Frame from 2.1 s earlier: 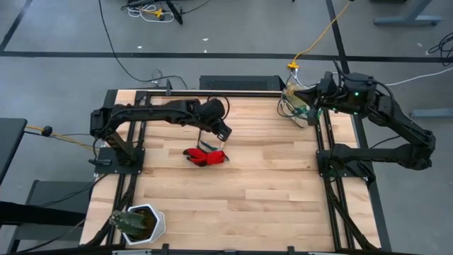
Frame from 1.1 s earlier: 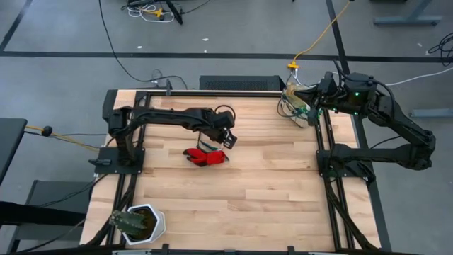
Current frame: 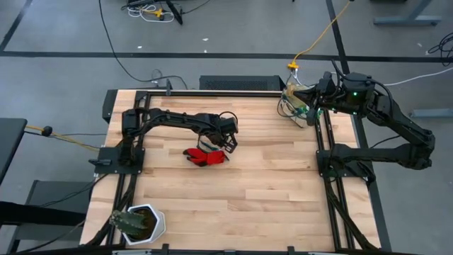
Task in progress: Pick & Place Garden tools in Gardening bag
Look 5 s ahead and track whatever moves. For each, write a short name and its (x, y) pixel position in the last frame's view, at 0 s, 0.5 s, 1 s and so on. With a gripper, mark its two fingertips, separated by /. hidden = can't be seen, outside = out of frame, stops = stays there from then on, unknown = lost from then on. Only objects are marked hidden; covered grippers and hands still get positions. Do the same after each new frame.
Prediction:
robot's left gripper: (222, 142)/(223, 142) (222, 141)/(226, 143) (220, 139)/(227, 142) (220, 136)/(227, 139) (220, 139)/(226, 141) (220, 139)/(226, 142) (221, 139)/(225, 141) (222, 141)/(224, 142) (222, 141)/(224, 142) (223, 136)/(225, 137) (223, 132)/(226, 134)

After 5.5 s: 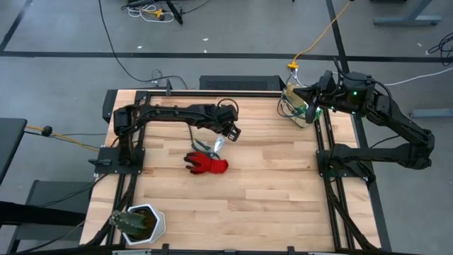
small trowel with wooden handle: (224, 135) (234, 120) (244, 106) (252, 96) (261, 96) (264, 96) (265, 98) stops
red and black glove: (206, 164) (210, 154) stops
robot's left gripper: (227, 128)/(229, 129) (238, 113)/(240, 115) (248, 99)/(251, 101) (257, 88)/(259, 91) (267, 88)/(268, 92) (269, 90)/(270, 94) (270, 93)/(271, 96) stops
robot's right gripper: (293, 91)/(293, 91) (293, 91)/(293, 91) (293, 91)/(293, 91) (293, 89)/(293, 89) (293, 86)/(294, 84) (290, 91)/(293, 84) (287, 93)/(292, 82) (280, 94)/(283, 80) (272, 93)/(273, 79) (268, 94)/(268, 81) (269, 95)/(268, 85)

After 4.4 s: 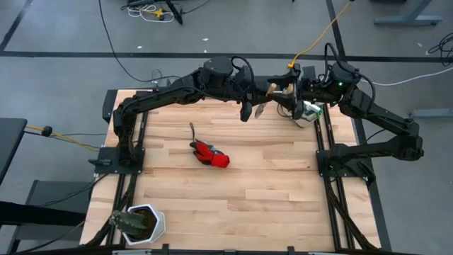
small trowel with wooden handle: (265, 101) (265, 101) (265, 101) (265, 101) (265, 101) (265, 101) (266, 101) (267, 101) (272, 99) (279, 98) (286, 98)
robot's left gripper: (270, 95)/(271, 99) (270, 95)/(271, 99) (271, 95)/(271, 99) (271, 95)/(271, 99) (270, 93)/(271, 101) (270, 91)/(272, 100) (266, 91)/(267, 100) (261, 89)/(262, 96) (260, 94)/(260, 95) (244, 85)/(244, 85) (248, 98)/(248, 98)
robot's right gripper: (268, 94)/(268, 81) (269, 96)/(268, 84) (268, 93)/(268, 87) (268, 91)/(268, 88) (268, 92)/(268, 89) (268, 92)/(268, 89) (269, 91)/(269, 88) (270, 91)/(270, 88) (274, 89)/(274, 86) (284, 87)/(285, 84) (289, 91)/(289, 88)

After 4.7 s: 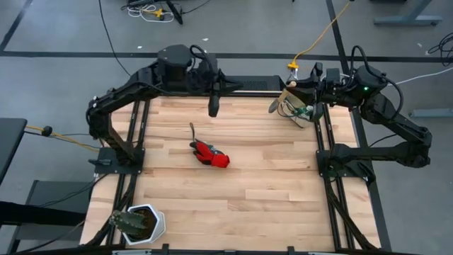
small trowel with wooden handle: (282, 97) (288, 99) (290, 103) (291, 107) (296, 101) (302, 92) (311, 86) (317, 84) (320, 85) (332, 90) (338, 92)
robot's left gripper: (243, 87)/(243, 87) (248, 101)/(248, 101) (227, 99)/(227, 99) (216, 99)/(216, 99) stops
robot's right gripper: (287, 88)/(287, 84) (291, 92)/(291, 89) (290, 97)/(290, 94) (287, 102)/(287, 99) (292, 94)/(293, 92) (299, 84)/(301, 82) (307, 78)/(309, 76) (314, 74)/(317, 72) (316, 76)/(319, 75) (331, 82)/(334, 81) (338, 83)/(341, 82)

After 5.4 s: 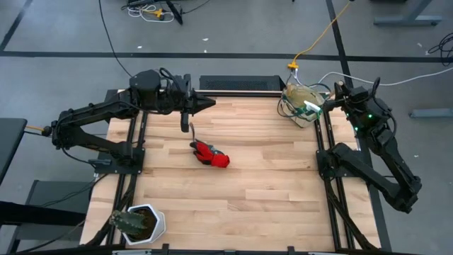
small trowel with wooden handle: (335, 92) (328, 92) (327, 92) (327, 92) (326, 93) (323, 93) (319, 93) (316, 92) (315, 92) (314, 93) (311, 94)
robot's right gripper: (334, 83)/(337, 82) (329, 84)/(332, 84) (328, 84)/(331, 83) (327, 87)/(330, 86) (328, 87)/(332, 86) (326, 87)/(329, 86) (323, 87)/(326, 86) (321, 85)/(324, 85) (321, 85)/(324, 84) (319, 86)/(323, 84) (317, 86)/(323, 84)

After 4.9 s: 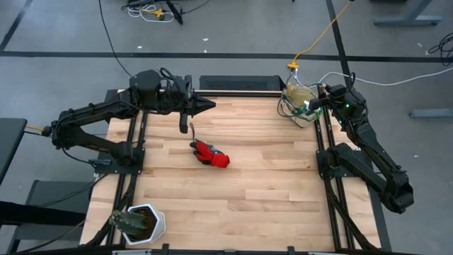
robot's right gripper: (317, 86)/(323, 84) (316, 87)/(324, 84) (318, 83)/(326, 81) (319, 82)/(327, 80) (326, 78)/(334, 74) (321, 81)/(328, 76) (314, 87)/(319, 81) (306, 97)/(308, 94) (302, 107)/(302, 107) (295, 114)/(295, 114) (293, 119)/(293, 119)

